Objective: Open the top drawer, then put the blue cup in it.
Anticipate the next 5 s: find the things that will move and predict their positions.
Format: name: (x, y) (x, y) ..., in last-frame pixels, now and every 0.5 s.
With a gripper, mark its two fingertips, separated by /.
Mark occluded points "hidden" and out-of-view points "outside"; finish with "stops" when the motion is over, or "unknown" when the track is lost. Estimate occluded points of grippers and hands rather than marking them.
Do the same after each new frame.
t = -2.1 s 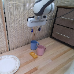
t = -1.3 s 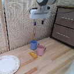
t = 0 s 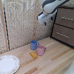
brown fabric drawer with metal handle: (66, 18) (66, 18) (66, 18) (66, 18) (66, 18) (66, 18) (66, 18) (66, 18) (66, 18) (63, 20) (62, 21)
gripper: (52, 20)/(46, 24) (54, 19)/(49, 25) (58, 18)/(53, 24) (61, 17)/(56, 23) (65, 15)/(61, 22) (68, 16)/(65, 22) (73, 16)/(70, 23) (72, 18)/(69, 23) (70, 19)/(69, 20) (64, 21)/(64, 22) (62, 22)/(62, 23)

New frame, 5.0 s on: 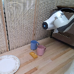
gripper: (62, 22)/(62, 23) (64, 19)/(62, 24) (65, 19)/(62, 26) (66, 21)/(61, 28) (62, 25)/(57, 31) (57, 28)/(52, 33) (51, 32)/(47, 37) (47, 33)/(42, 37) (42, 35)/(38, 38) (40, 37)/(36, 40) (40, 40)/(35, 43)

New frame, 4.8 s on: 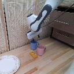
blue cup: (34, 45) (34, 45) (34, 45) (35, 45) (34, 44) (34, 41) (35, 35) (37, 28) (41, 21) (44, 12) (46, 5)
gripper: (39, 38)/(34, 40) (39, 41)/(35, 45) (38, 42)/(35, 44) (37, 43)/(37, 44) (37, 42)/(37, 43) (36, 39)/(36, 39) (38, 34)/(38, 34) (41, 26)/(41, 26) (45, 20)/(44, 20) (47, 12)/(47, 12) (49, 4)/(49, 4)

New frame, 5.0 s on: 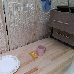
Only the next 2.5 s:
blue cup: (46, 5) (53, 0) (60, 0) (64, 2) (66, 5) (66, 7)
gripper: (49, 4)/(49, 4) outside outside outside (71, 2)/(71, 2) unknown

